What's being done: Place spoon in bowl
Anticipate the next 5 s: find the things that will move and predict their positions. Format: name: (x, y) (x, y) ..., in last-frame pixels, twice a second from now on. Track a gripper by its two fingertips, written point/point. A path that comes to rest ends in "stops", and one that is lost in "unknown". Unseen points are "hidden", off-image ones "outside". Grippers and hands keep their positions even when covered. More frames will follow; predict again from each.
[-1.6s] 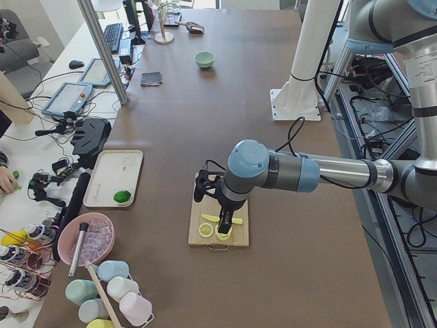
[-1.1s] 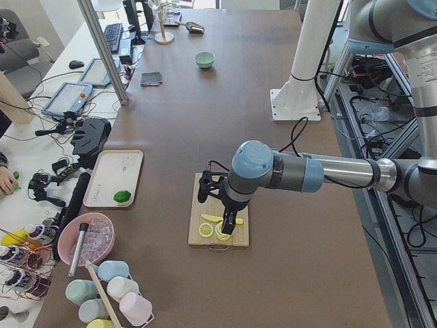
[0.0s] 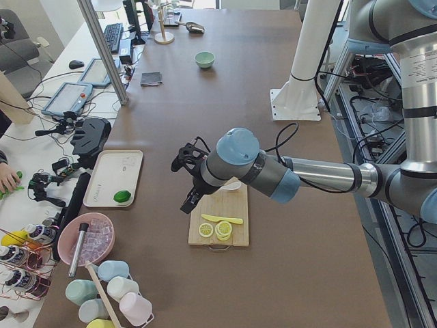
green bowl: (205, 59) (205, 59) (205, 59) (205, 59) (205, 64) (205, 68) (209, 82) (212, 95) stops
robot's left gripper: (185, 208)/(199, 187) (183, 196)/(198, 176) (186, 193)/(200, 173) (186, 194)/(201, 174) (186, 194)/(201, 174) (187, 194)/(201, 174) (188, 194)/(202, 174) (188, 194)/(202, 175) (191, 194)/(202, 172) (206, 184)/(209, 162) (210, 185)/(211, 166)
robot's right gripper: (224, 0)/outside (211, 12)/(211, 8) (205, 42)/(207, 37) (207, 57)/(209, 54) (208, 59)/(208, 59) (206, 61)/(206, 61) (217, 80)/(217, 80) (217, 93)/(218, 92) (205, 73)/(211, 67) (200, 38)/(204, 32) (209, 16)/(209, 11)

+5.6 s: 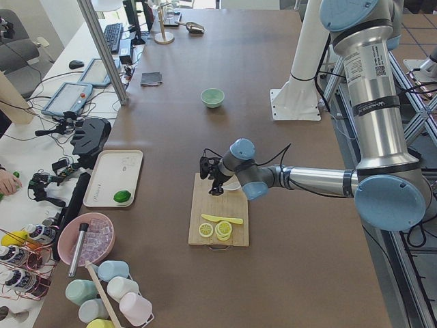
white spoon: (226, 188) (226, 188) (224, 172) (220, 146) (216, 121) (215, 108) (215, 102) (215, 95) stops
robot's left gripper: (211, 194)/(210, 179) (213, 194)/(213, 183) (216, 192)/(216, 186) (212, 170)/(212, 167) (207, 127)/(206, 125) (206, 102)/(205, 100) (211, 97)/(210, 93) (214, 102)/(212, 88) stops

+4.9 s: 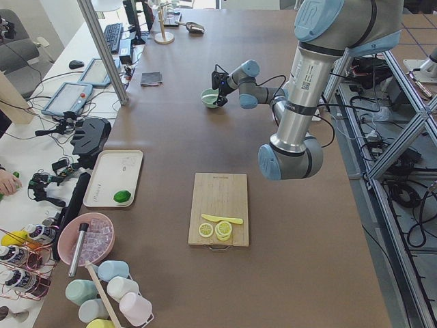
robot's left gripper: (214, 105)/(214, 90) (213, 108)/(213, 93) (203, 130)/(206, 115) (189, 174)/(199, 157) (191, 208)/(203, 187) (210, 231)/(217, 205) (218, 254)/(222, 226) (218, 257)/(222, 229) stops
robot's right gripper: (225, 4)/outside (225, 5)/outside (225, 5)/(224, 0) (226, 5)/(224, 1) (226, 7)/(224, 2) (226, 7)/(224, 2) (225, 6)/(224, 1) (224, 1)/outside (232, 2)/outside (235, 6)/(234, 0) (236, 7)/(234, 2)

